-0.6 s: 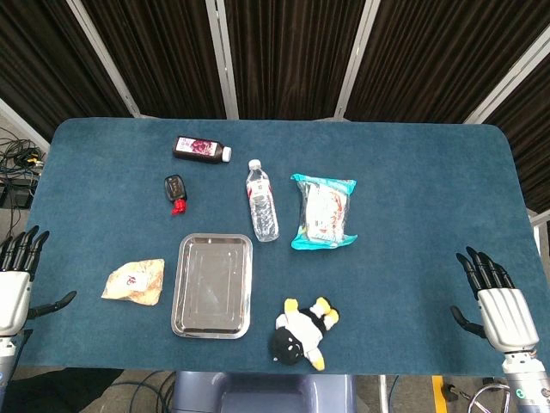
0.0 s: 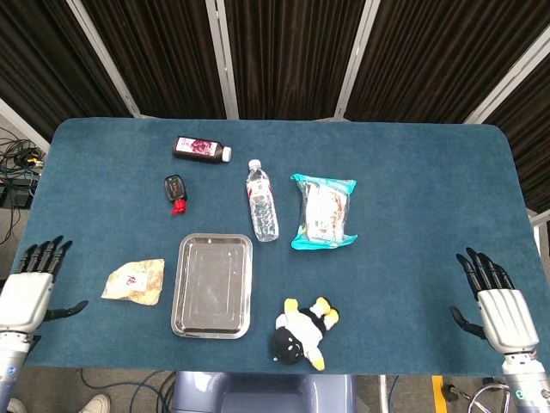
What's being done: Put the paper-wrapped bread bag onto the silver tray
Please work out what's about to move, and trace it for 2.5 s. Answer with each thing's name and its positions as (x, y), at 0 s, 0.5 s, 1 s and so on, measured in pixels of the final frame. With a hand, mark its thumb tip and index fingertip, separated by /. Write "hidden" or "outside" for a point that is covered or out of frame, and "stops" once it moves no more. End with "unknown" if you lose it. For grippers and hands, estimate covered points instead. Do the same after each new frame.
paper-wrapped bread bag: (135, 281) (135, 281) (133, 294) (143, 272) (192, 277) (208, 293)
left robot hand: (88, 302)/(71, 241) (121, 313)/(125, 256) (134, 305)/(132, 271) (143, 286)/(139, 250) (187, 285)/(185, 248) (164, 290)/(166, 228)

